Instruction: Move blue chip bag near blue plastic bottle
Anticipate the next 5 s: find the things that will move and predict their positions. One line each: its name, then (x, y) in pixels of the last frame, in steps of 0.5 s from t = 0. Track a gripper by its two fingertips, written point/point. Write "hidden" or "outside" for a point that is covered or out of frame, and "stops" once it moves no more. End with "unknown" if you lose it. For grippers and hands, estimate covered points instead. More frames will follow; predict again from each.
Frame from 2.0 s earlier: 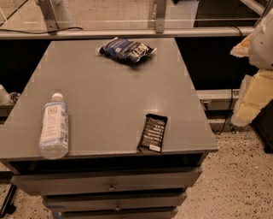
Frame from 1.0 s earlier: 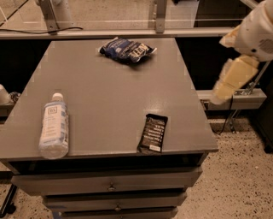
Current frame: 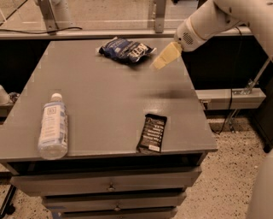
blue chip bag: (127, 51) (127, 51) (127, 51) (126, 51) (123, 49) (120, 48) (120, 46) (108, 44) (93, 51) (89, 55) (86, 63)
robot gripper with yellow fingers: (153, 68)/(169, 36) (141, 65)/(158, 37) (130, 62)/(146, 37) (122, 60)/(136, 38) (122, 58)/(131, 43) (122, 56)/(126, 48) (125, 50)/(126, 45) (113, 48)/(115, 42) (99, 55)/(101, 49) (96, 58)/(97, 52) (92, 67)/(93, 61)

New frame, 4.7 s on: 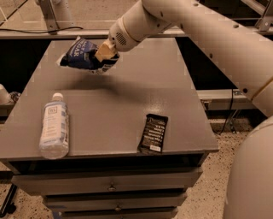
blue chip bag: (88, 56) (85, 67) (81, 78) (79, 86) (80, 86) (89, 84) (96, 81) (94, 81) (90, 81) (88, 82) (85, 83)
robot gripper with yellow fingers: (94, 59)/(96, 53) (90, 71)/(92, 65) (86, 83)/(87, 76) (84, 91)/(84, 84) (81, 97)/(84, 82) (76, 107)/(86, 75) (74, 109)/(89, 69) (73, 109)/(89, 68) (68, 112)/(86, 70) (64, 112)/(83, 68) (60, 105)/(78, 60)

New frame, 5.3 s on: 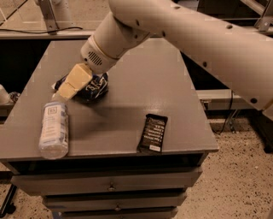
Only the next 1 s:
robot gripper with yellow fingers: (57, 101)/(76, 54) (65, 90)/(85, 45) (90, 70)/(110, 31)

